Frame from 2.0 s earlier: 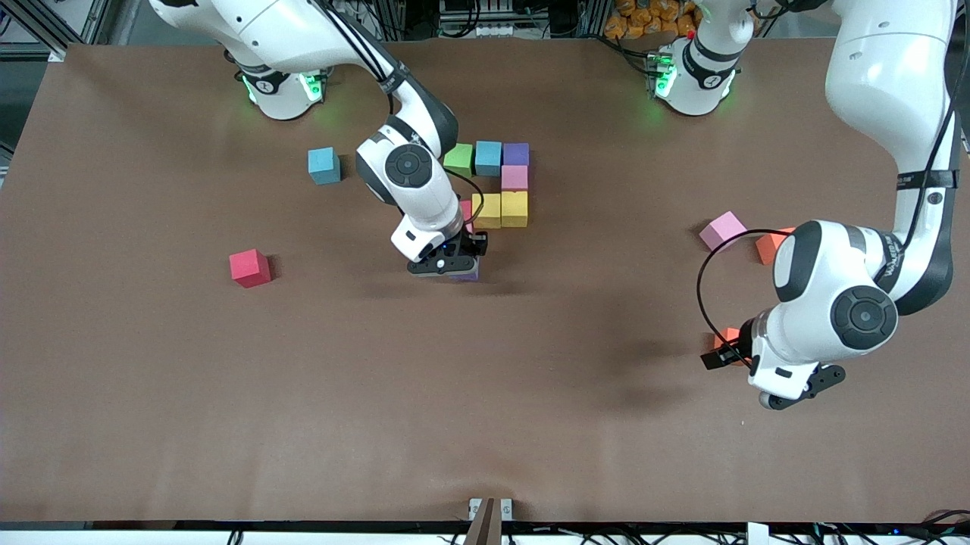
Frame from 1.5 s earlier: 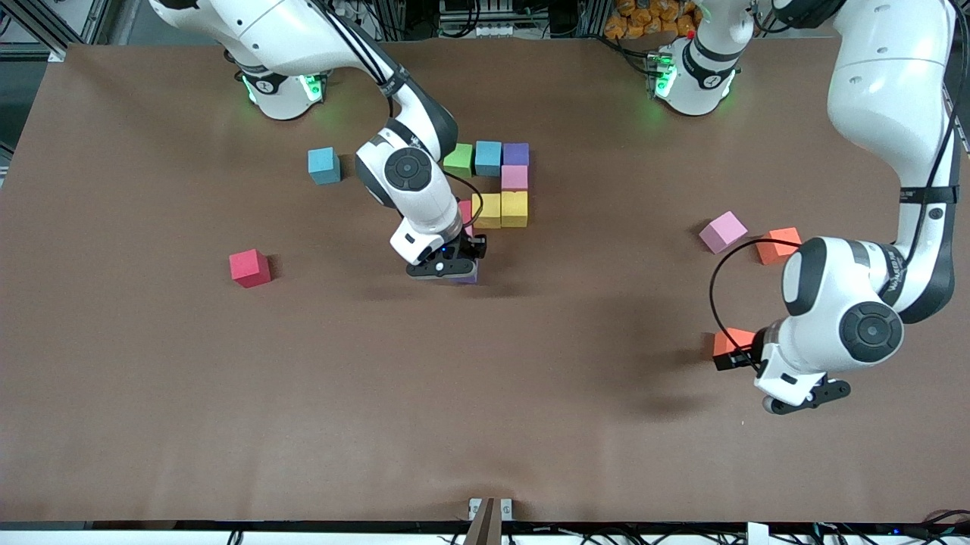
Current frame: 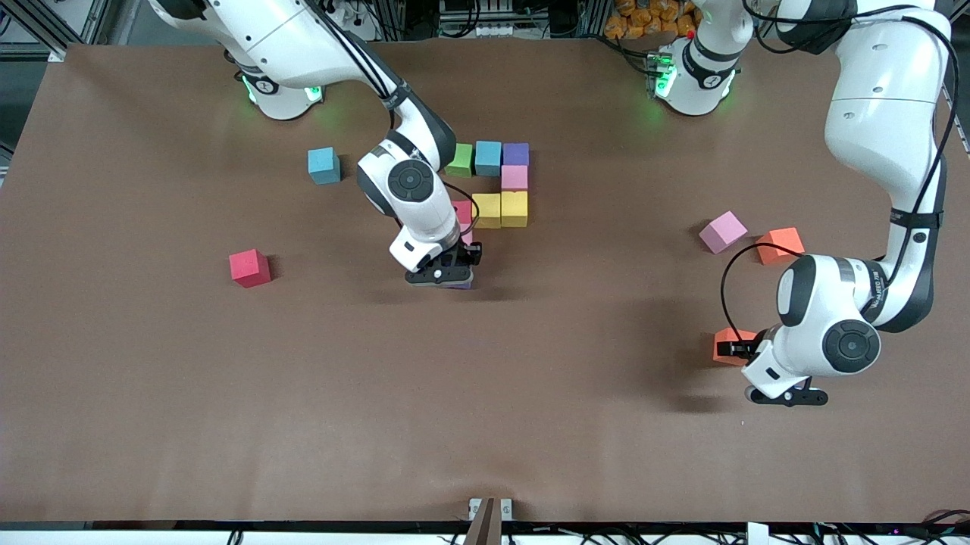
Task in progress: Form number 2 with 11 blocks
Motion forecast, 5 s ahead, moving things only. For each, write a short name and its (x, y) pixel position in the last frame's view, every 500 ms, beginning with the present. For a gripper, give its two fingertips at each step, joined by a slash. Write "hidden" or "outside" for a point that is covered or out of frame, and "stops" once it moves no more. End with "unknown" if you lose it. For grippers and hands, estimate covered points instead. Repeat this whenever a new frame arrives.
orange block: (732, 345) (732, 345) (733, 346) (734, 347) (734, 347) (722, 348) (692, 349) (657, 342) (610, 323) (560, 302) (533, 289)
robot's left gripper: (727, 351)/(771, 351) (727, 350)/(771, 350) (723, 348)/(767, 348) (724, 348)/(761, 348) (728, 349)/(755, 349) (723, 350)/(750, 349) (686, 353)/(712, 348) (655, 348)/(680, 339) (604, 334)/(624, 316) (555, 310)/(570, 288) (532, 296)/(541, 272)
robot's right gripper: (445, 271)/(467, 269) (446, 271)/(468, 269) (446, 271)/(468, 269) (446, 271)/(467, 269) (445, 270)/(466, 268) (445, 268)/(467, 267) (439, 268)/(472, 265) (434, 264)/(470, 262) (367, 237)/(407, 233) (269, 248)/(307, 235) (211, 279)/(248, 261)

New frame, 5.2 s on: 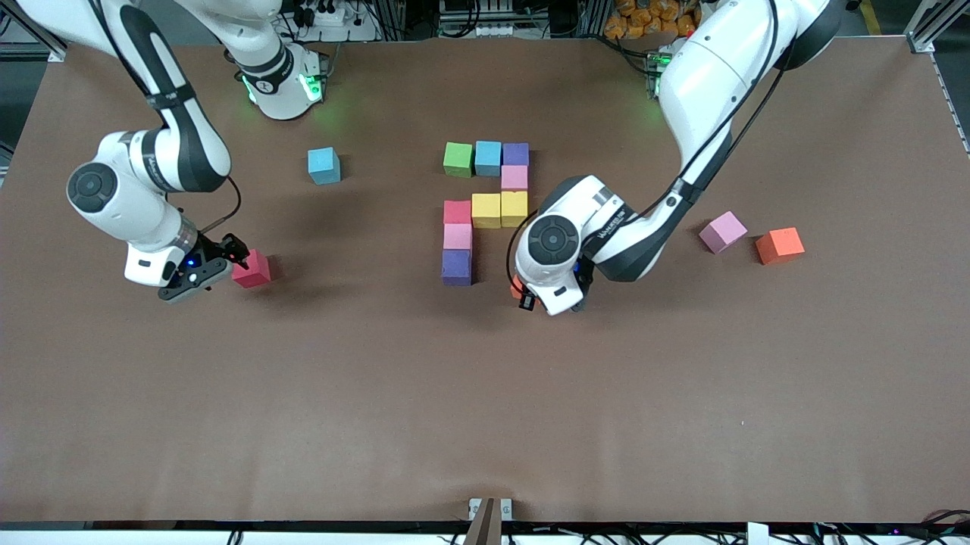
orange block: (526, 286) (509, 280) (504, 280) (500, 277) (495, 275) (491, 272) stops
red block: (250, 268) (252, 269) (251, 269) (250, 270) (249, 270) (247, 271) (262, 273) (277, 275) (301, 276) (331, 270) (349, 265)
robot's left gripper: (527, 294)/(533, 270) (510, 289)/(511, 264) (507, 291)/(504, 266) (503, 285)/(499, 261) (496, 280)/(492, 256) (493, 282)/(490, 258) (490, 283)/(487, 259) (485, 281)/(483, 257) (485, 280)/(483, 257) (485, 286)/(482, 248) (491, 292)/(487, 251)
robot's right gripper: (208, 286)/(243, 267) (219, 290)/(251, 272) (222, 275)/(255, 261) (227, 279)/(258, 267) (231, 284)/(262, 272) (228, 277)/(258, 266) (228, 272)/(255, 262) (241, 276)/(265, 266) (283, 277)/(308, 269) (313, 270)/(337, 263) (326, 267)/(351, 260)

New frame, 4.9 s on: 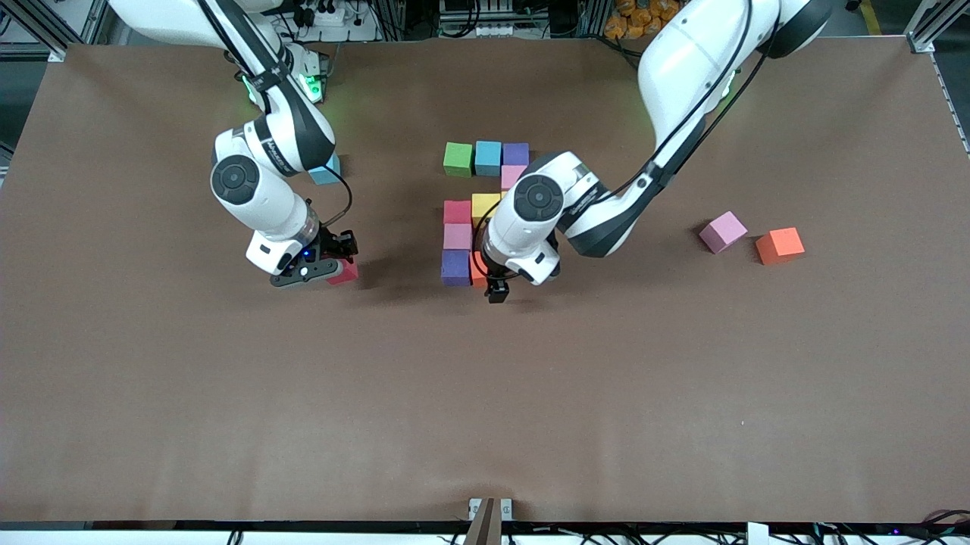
red block: (339, 268) (384, 253) (464, 227) (503, 234) (525, 241) (519, 251) (517, 258) stops
robot's left gripper: (489, 293)/(484, 254) (524, 296)/(523, 252) (598, 297)/(608, 250) (685, 301)/(705, 257) (732, 309)/(764, 274) (752, 314)/(792, 289) (774, 320)/(820, 302) (783, 325)/(833, 314) (791, 326)/(843, 317) (815, 306)/(875, 295) (824, 279)/(888, 267)
robot's right gripper: (324, 267)/(349, 260) (369, 251)/(394, 247) (457, 216)/(483, 218) (509, 214)/(528, 229) (521, 233)/(528, 256) (515, 242)/(521, 265) (517, 246)/(522, 268) (515, 253)/(520, 275) (513, 256)/(518, 278) (514, 244)/(523, 279) (523, 243)/(534, 279)

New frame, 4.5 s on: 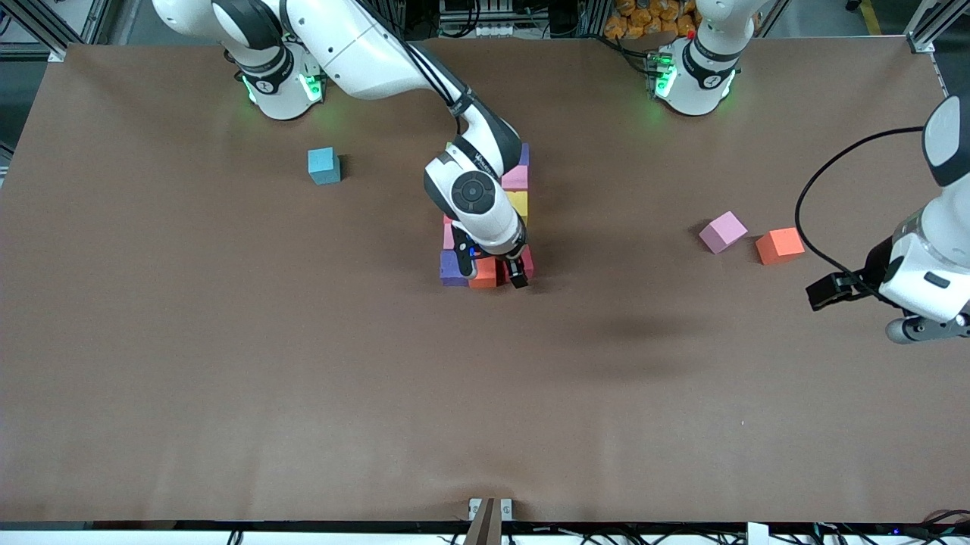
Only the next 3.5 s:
robot's left gripper: (815, 306)/(875, 295) (824, 279)/(888, 267) (835, 260)/(901, 247) (845, 247)/(910, 234) (851, 225)/(917, 217) (831, 218)/(894, 214) (818, 214)/(882, 213) (812, 211)/(875, 211)
robot's right gripper: (514, 244)/(523, 279) (523, 243)/(534, 279) (483, 212)/(512, 241) (307, 228)/(353, 240) (131, 230)/(187, 231) (56, 195)/(115, 200) (23, 171)/(87, 174) (16, 170)/(82, 173)

